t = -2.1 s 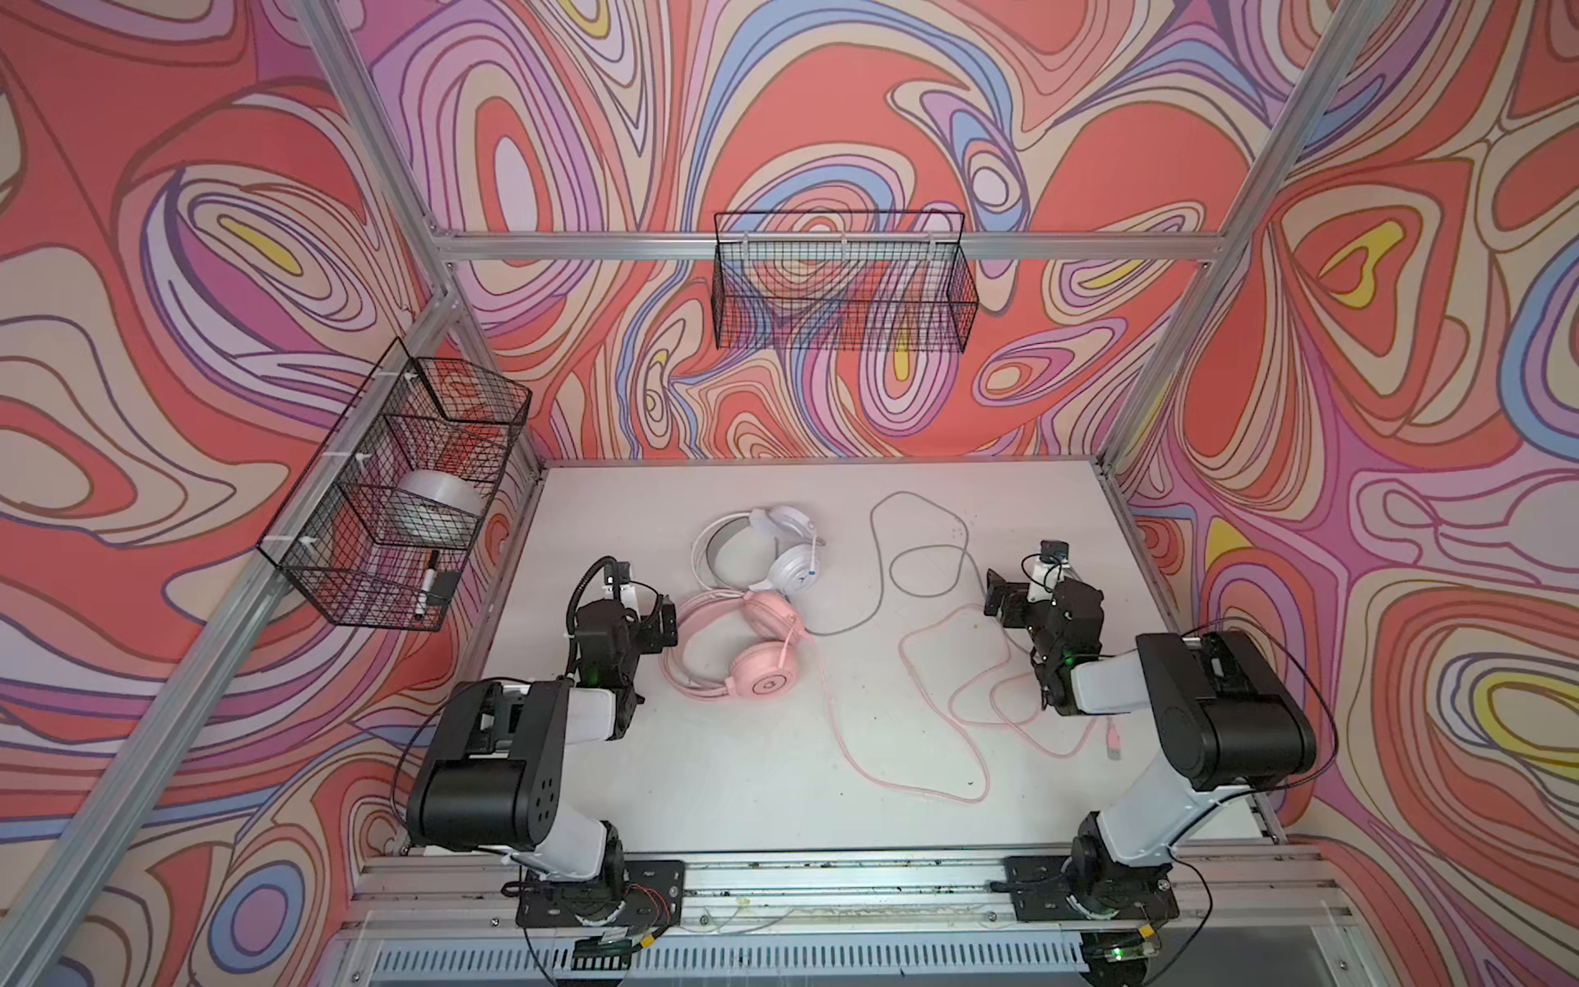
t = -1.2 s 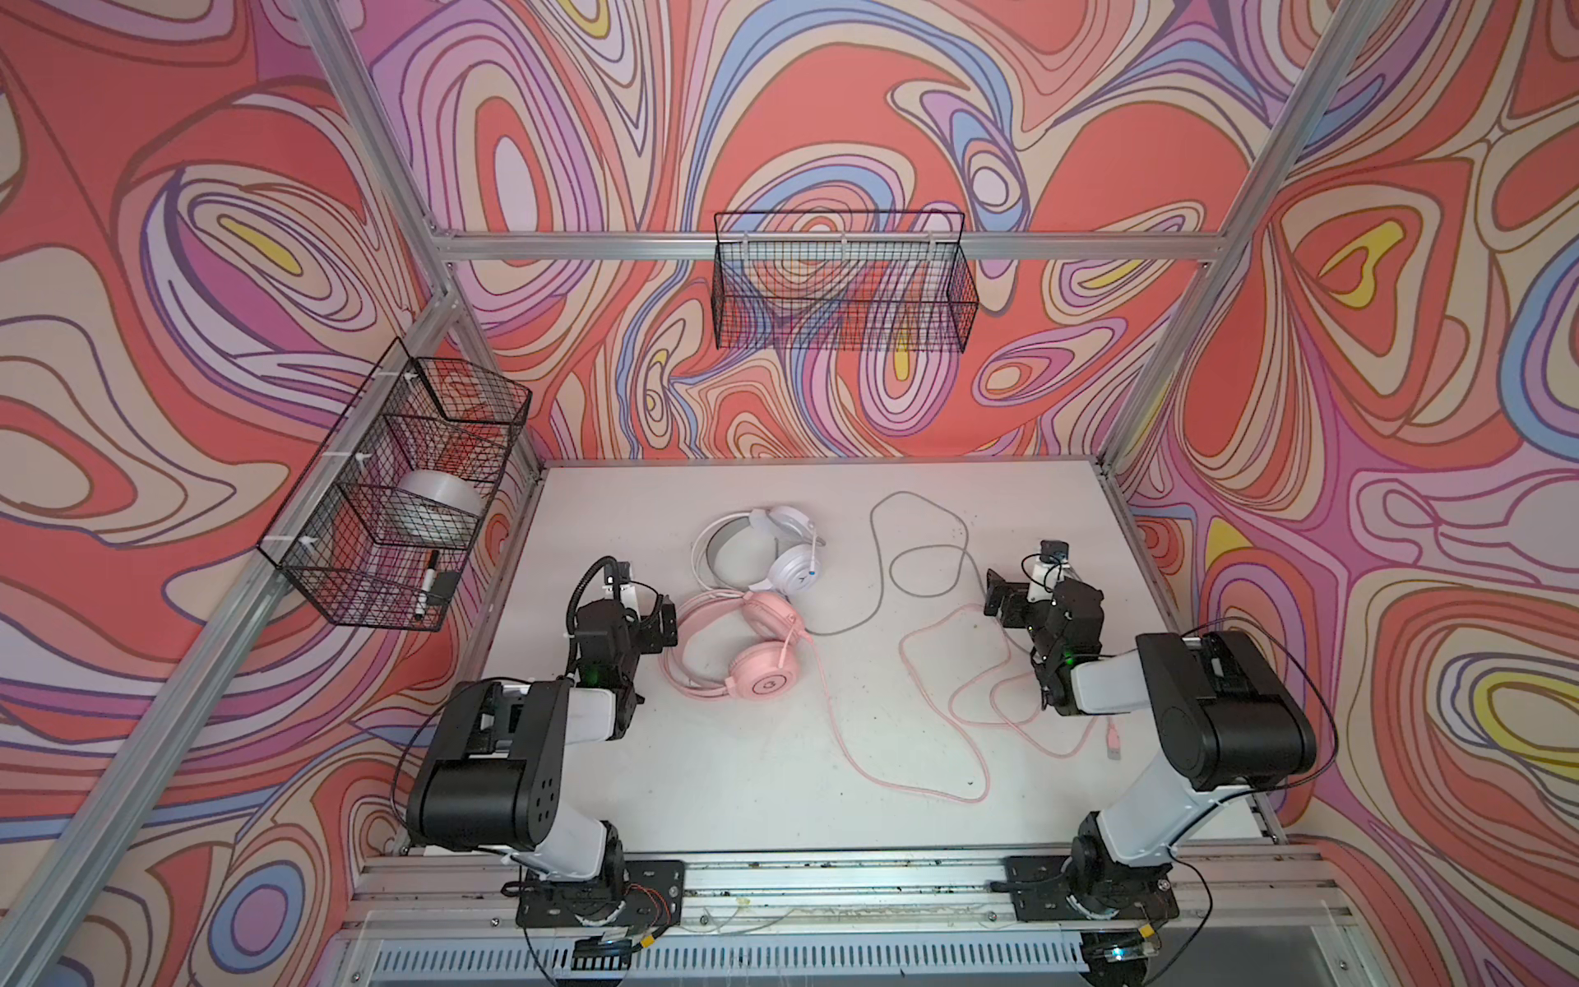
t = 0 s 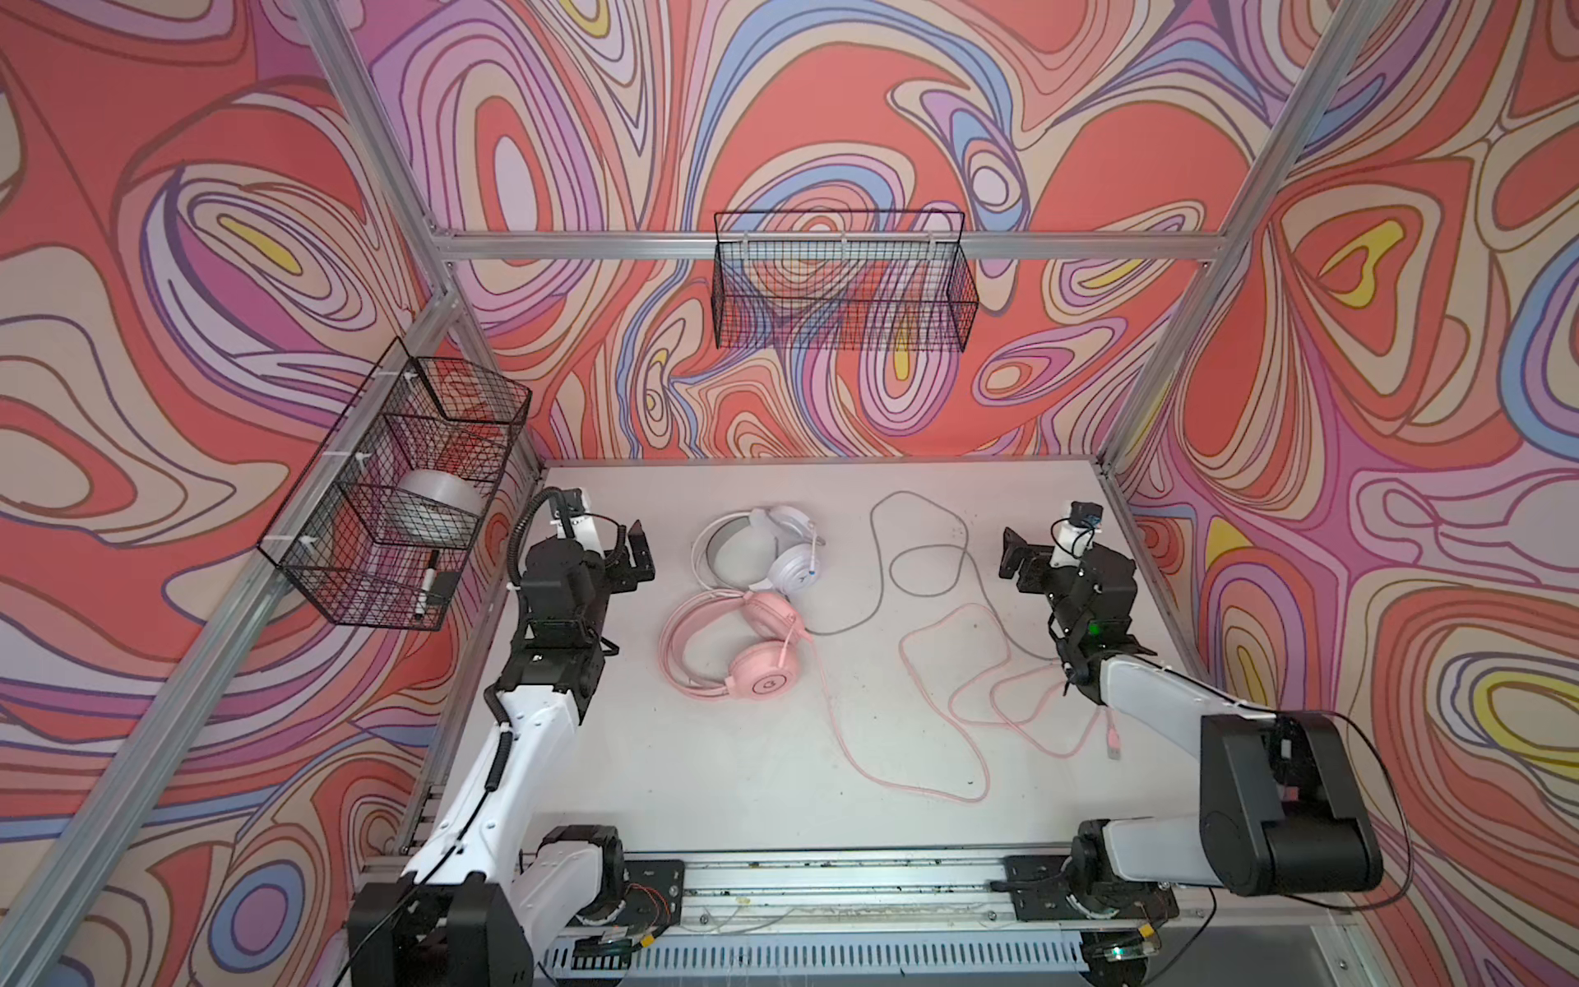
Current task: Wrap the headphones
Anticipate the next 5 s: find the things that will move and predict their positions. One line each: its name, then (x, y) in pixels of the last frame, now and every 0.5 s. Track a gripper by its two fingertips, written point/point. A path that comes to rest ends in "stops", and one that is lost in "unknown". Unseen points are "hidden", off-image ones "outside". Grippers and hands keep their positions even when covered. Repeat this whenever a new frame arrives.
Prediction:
pink wired headphones: (738, 644) (738, 644) (738, 644) (738, 644) (738, 644) (736, 645) (733, 651) (736, 658) (738, 636) (738, 604) (738, 600)
robot's left gripper: (570, 534)/(639, 525) (595, 626)/(659, 604) (627, 691)/(688, 667) (645, 689)/(698, 670) (645, 685)/(692, 671) (652, 687)/(687, 674) (659, 684)/(678, 677) (665, 685)/(668, 684) (662, 655)/(665, 654) (659, 625)/(662, 623) (657, 629)/(660, 627)
robot's right gripper: (1007, 531)/(1067, 536) (998, 539)/(1055, 546) (967, 561)/(1017, 564) (958, 571)/(1009, 573) (959, 577)/(1012, 579) (957, 578)/(1009, 579) (956, 577)/(1008, 578) (938, 584)/(988, 584) (894, 614)/(938, 605) (851, 660)/(886, 640) (831, 713)/(862, 693)

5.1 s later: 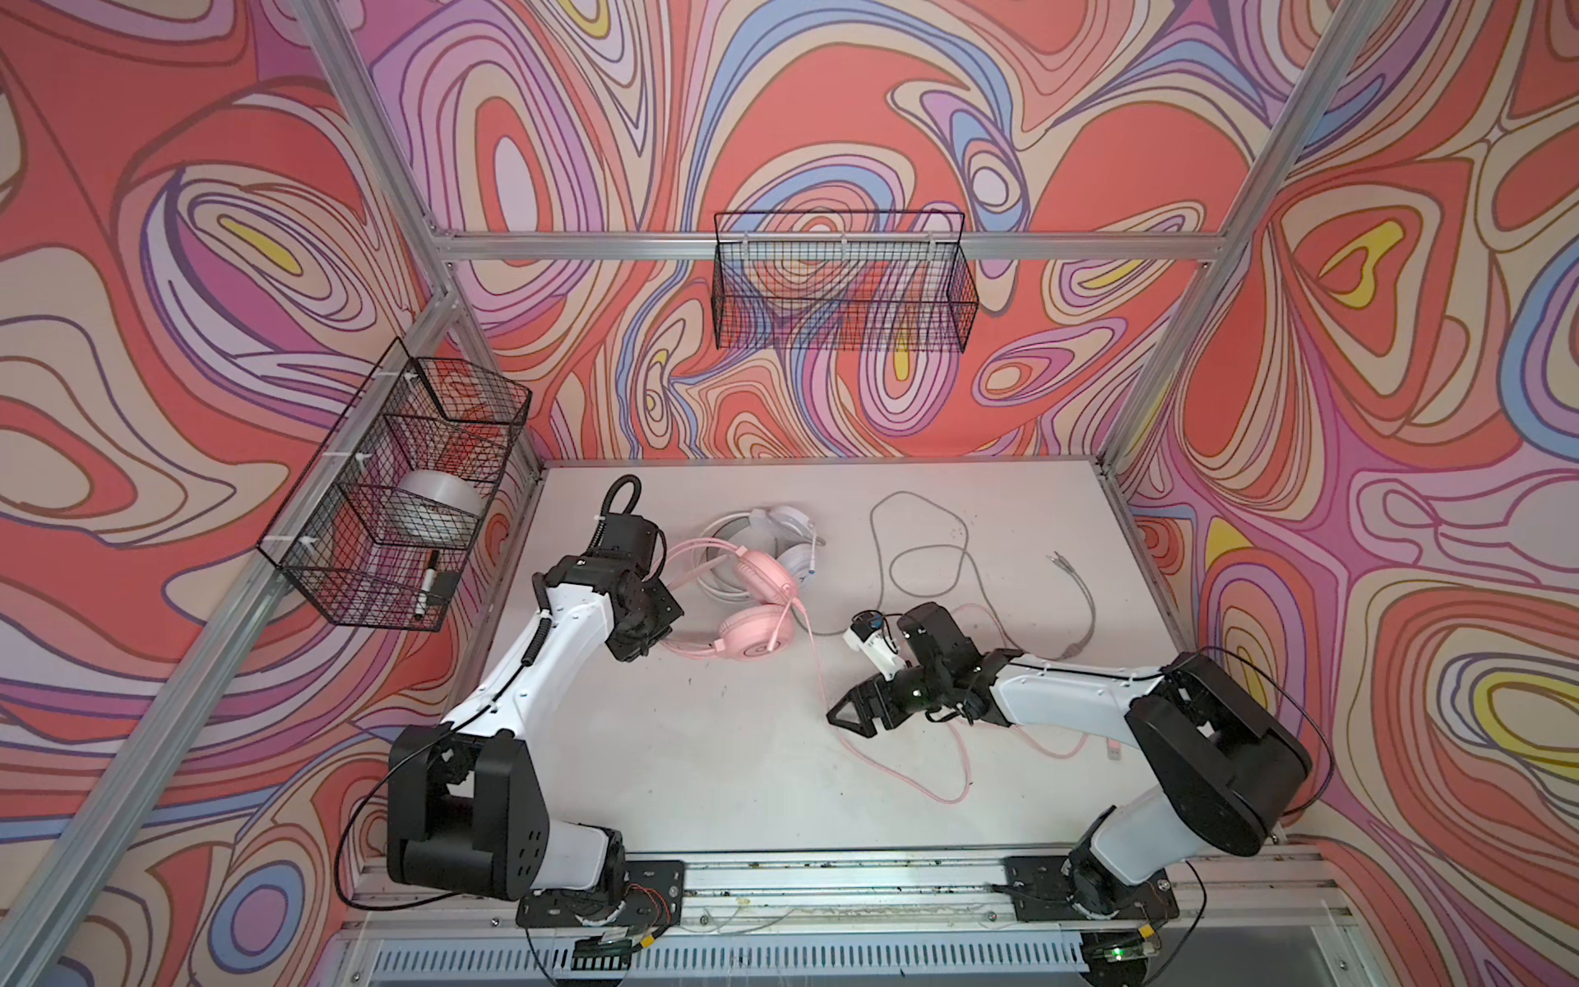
pink wired headphones: (738, 600) (728, 661) (727, 669) (725, 669) (728, 666) (733, 661) (735, 646) (738, 627) (727, 590) (720, 575) (720, 574)
robot's left gripper: (658, 635)/(660, 633) (657, 698)/(660, 696) (653, 714)/(674, 696) (634, 702)/(675, 679) (645, 695)/(671, 684) (656, 691)/(658, 691) (657, 676)/(660, 674) (661, 657)/(664, 655) (647, 625)/(650, 623) (643, 613)/(646, 611) (643, 612)/(646, 610)
robot's right gripper: (829, 718)/(861, 698) (829, 717)/(862, 697) (834, 711)/(870, 691) (828, 694)/(864, 674) (831, 695)/(868, 675) (835, 703)/(871, 681) (833, 712)/(866, 689) (829, 725)/(859, 705) (825, 720)/(847, 704) (836, 728)/(850, 718) (852, 738)/(853, 737)

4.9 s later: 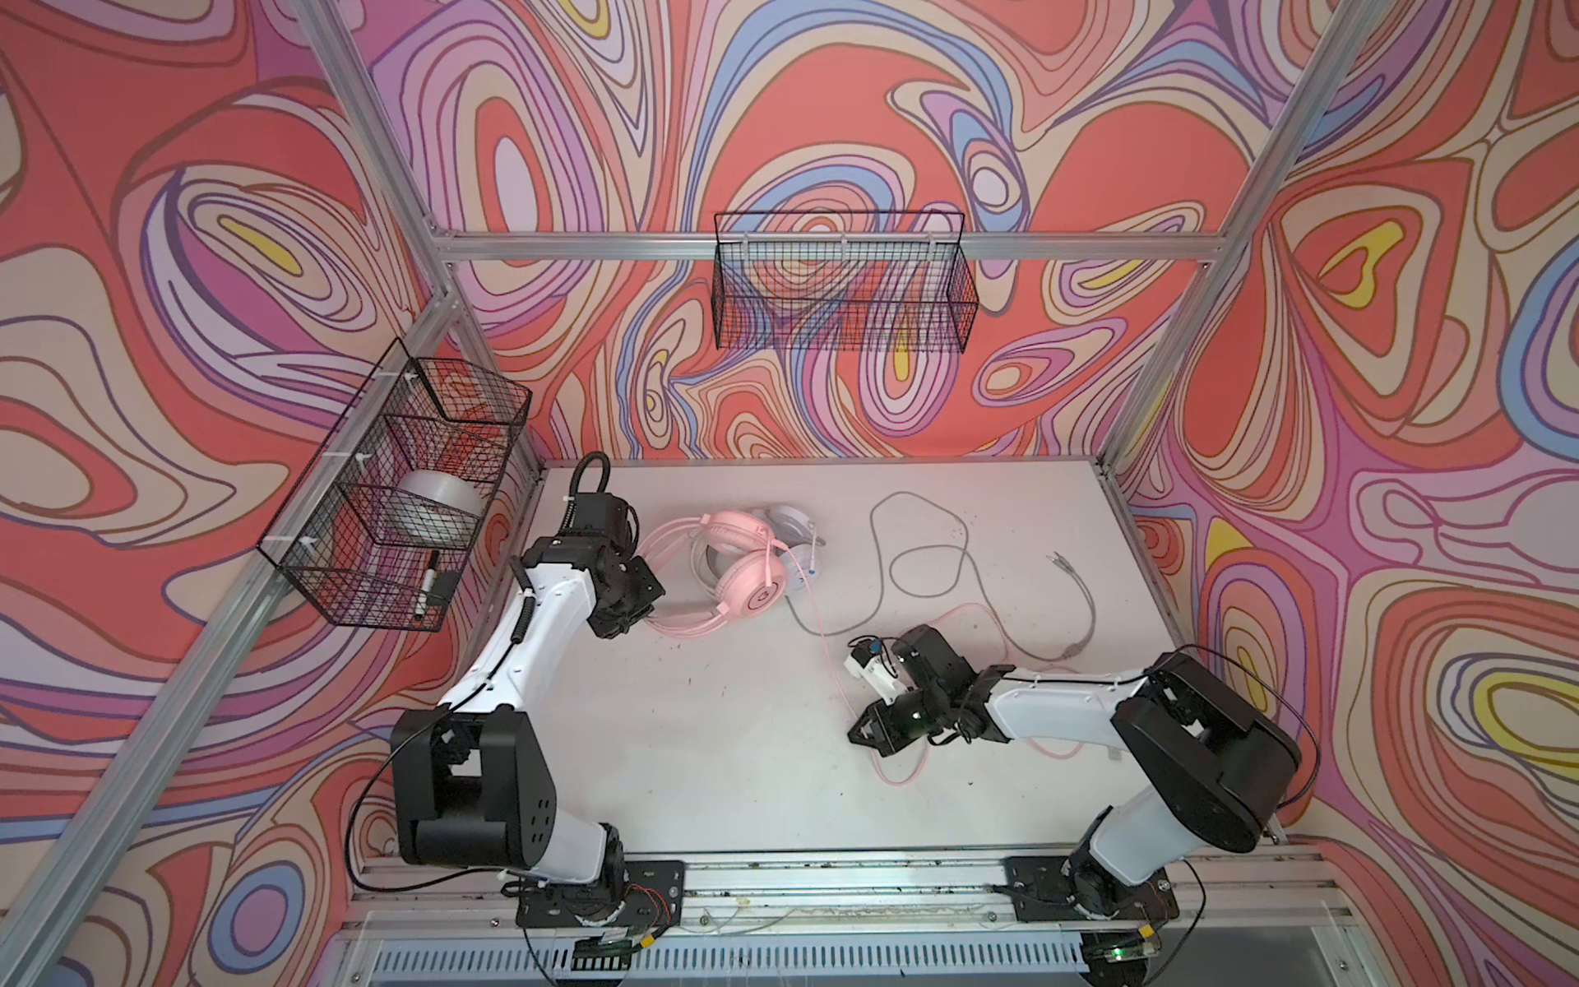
pink wired headphones: (720, 572) (719, 583) (720, 597) (733, 612) (738, 631) (747, 638) (756, 643) (769, 646) (775, 641) (775, 631) (766, 608)
robot's left gripper: (643, 611)/(646, 609) (641, 623)/(644, 621) (639, 632)/(642, 630) (645, 638)/(648, 637) (652, 643)/(655, 643) (663, 639)/(666, 639) (676, 639)/(680, 639) (689, 641)/(692, 641) (699, 638)/(703, 638) (701, 633)/(704, 632) (690, 625)/(693, 624)
robot's right gripper: (850, 738)/(852, 737) (851, 714)/(852, 712) (833, 694)/(834, 691) (805, 657)/(806, 655) (796, 600)/(797, 598) (802, 569)/(803, 567) (795, 568)/(797, 567) (802, 605)/(804, 604) (820, 622)/(827, 620) (825, 647)/(832, 644) (822, 664)/(831, 661)

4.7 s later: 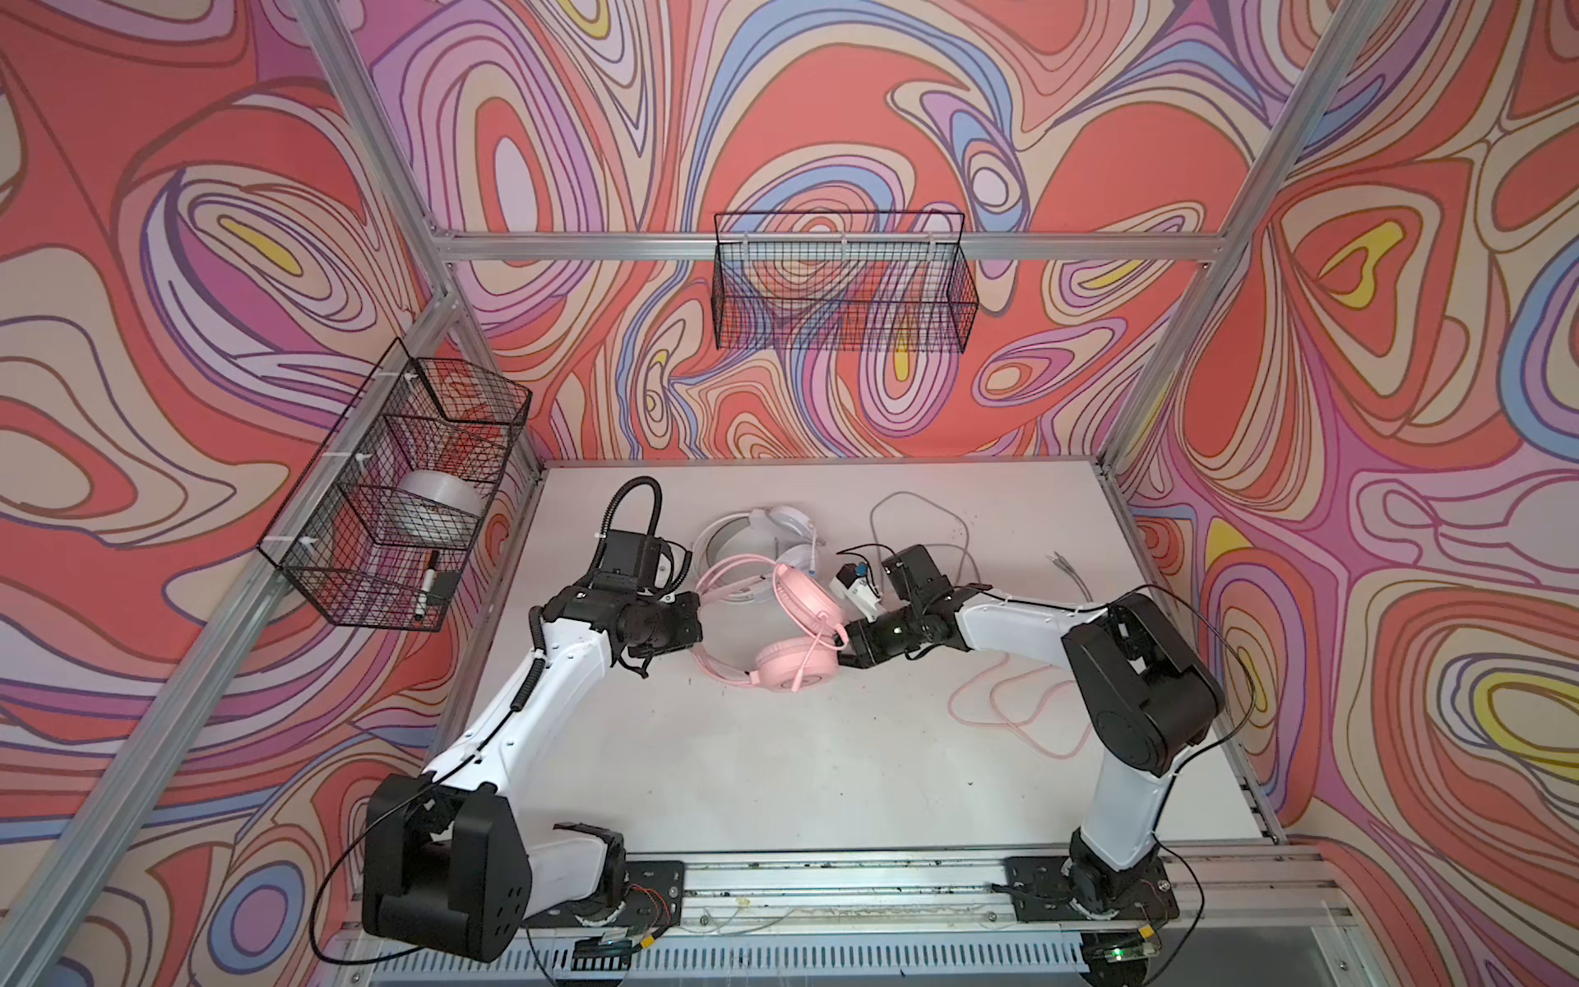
pink wired headphones: (772, 624) (762, 600) (753, 580) (746, 564) (738, 552) (731, 549) (726, 563) (725, 570) (727, 580) (735, 597) (743, 614)
robot's left gripper: (697, 629)/(700, 629) (687, 618)/(690, 617) (678, 597)/(681, 595) (671, 595)/(673, 594) (660, 578)/(662, 576) (654, 586)/(657, 584) (649, 607)/(651, 604) (644, 611)/(647, 608) (648, 616)/(651, 614) (662, 630)/(665, 629) (665, 634)/(668, 633)
robot's right gripper: (825, 658)/(834, 655) (821, 670)/(830, 667) (825, 683)/(834, 680) (829, 697)/(839, 693) (835, 707)/(846, 703) (846, 715)/(848, 714) (831, 719)/(832, 717) (798, 702)/(799, 699) (774, 705)/(775, 703) (758, 677)/(759, 675) (776, 623)/(776, 620)

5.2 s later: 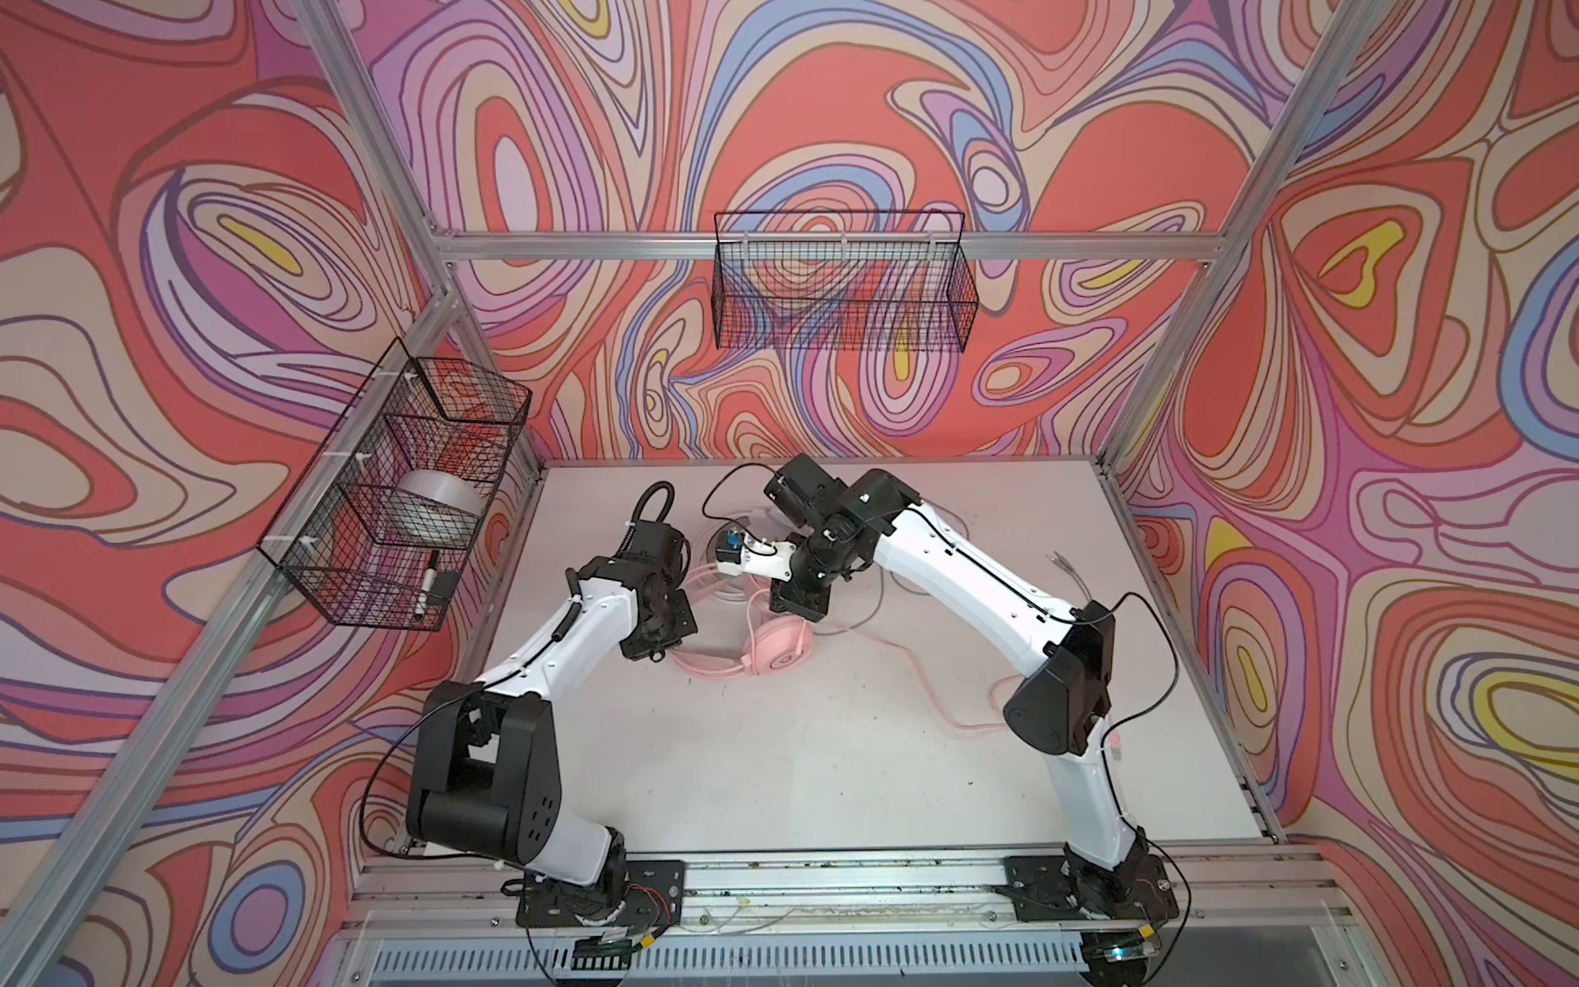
pink wired headphones: (747, 619) (755, 627) (762, 644) (766, 649) (773, 654) (777, 652) stops
robot's left gripper: (667, 640)/(671, 639) (679, 644)/(682, 643) (685, 648)/(688, 648) (689, 651)/(693, 650) (700, 655)/(703, 655) stops
robot's right gripper: (776, 608)/(777, 605) (785, 580)/(786, 577) (784, 566)/(787, 559) (800, 572)/(805, 566) (808, 593)/(816, 587) (825, 605)/(836, 600) (848, 620)/(866, 614) (860, 629)/(885, 620) (885, 614)/(916, 603) (931, 643)/(964, 634) (938, 655)/(953, 651)

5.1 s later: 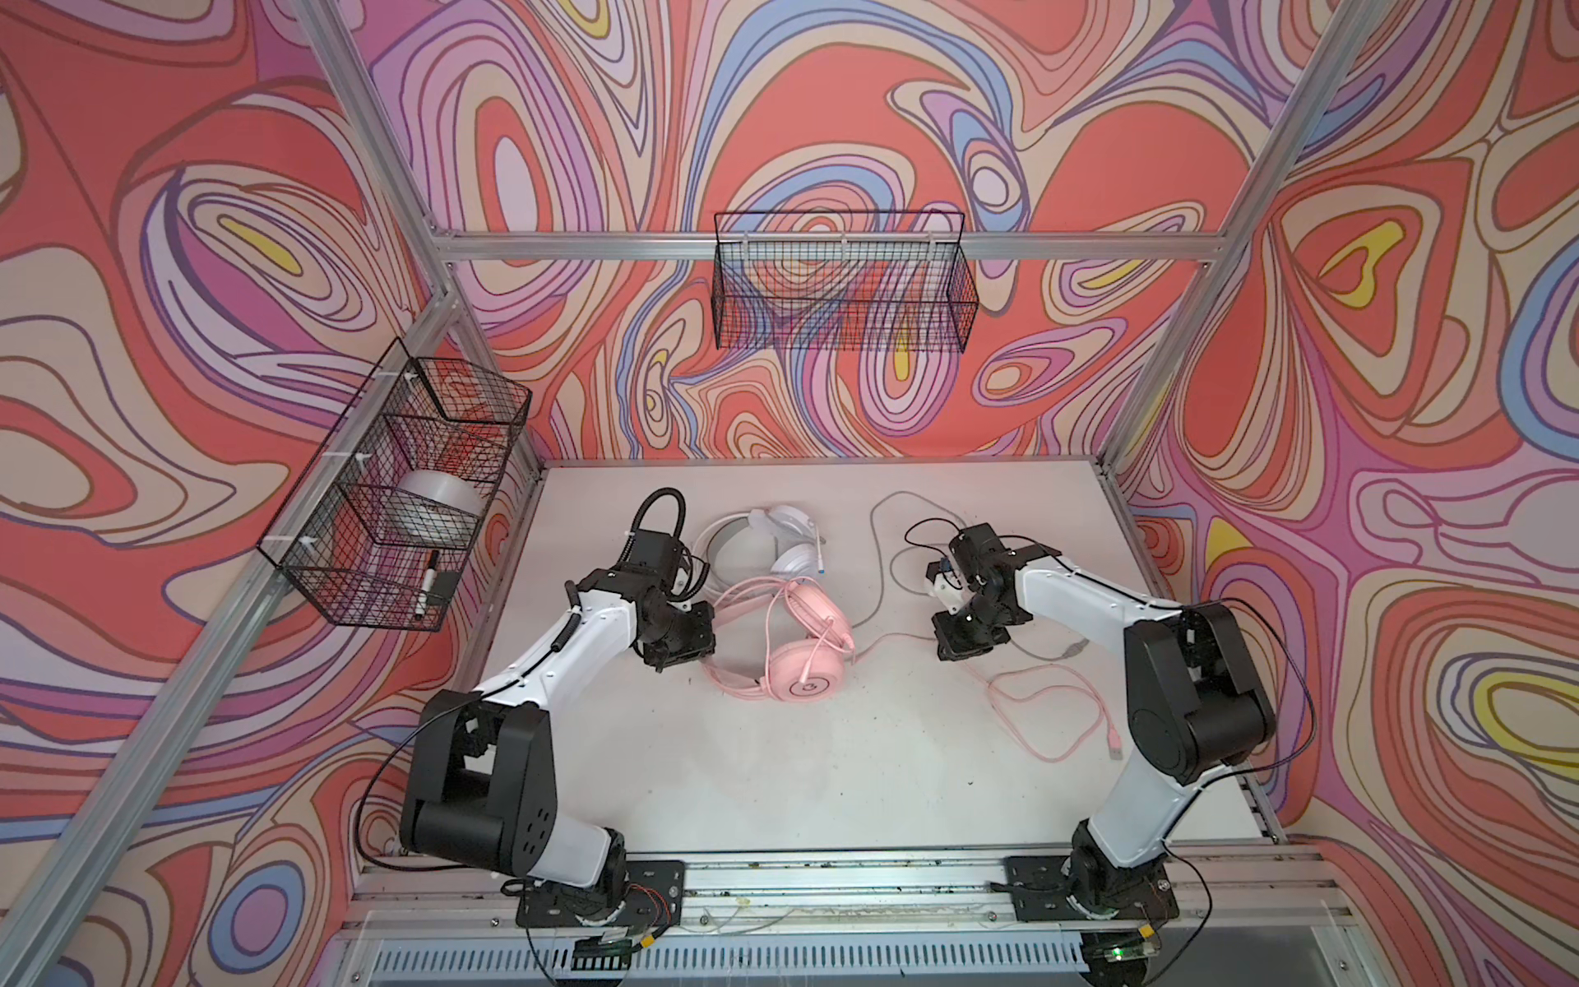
pink wired headphones: (780, 639) (780, 609) (765, 575) (762, 586) (768, 603) (772, 619) (772, 636) (781, 651) (790, 654) (796, 672) (801, 680)
robot's left gripper: (710, 650)/(713, 650) (710, 636)/(713, 635) (694, 610)/(697, 608) (688, 618)/(691, 616) (688, 631)/(691, 629) (698, 624)/(701, 623) (694, 631)/(698, 631) (703, 640)/(706, 640) (716, 643)/(719, 644) (720, 649)/(723, 650) (727, 655)/(731, 655)
robot's right gripper: (941, 656)/(949, 654) (934, 656)/(936, 656) (896, 680)/(897, 679) (850, 676)/(851, 674) (828, 659)/(829, 657) (819, 642)/(820, 640) (826, 628)/(827, 626) (832, 623)/(833, 621) (825, 611)/(826, 608) (835, 592)/(840, 585) (855, 614)/(862, 607)

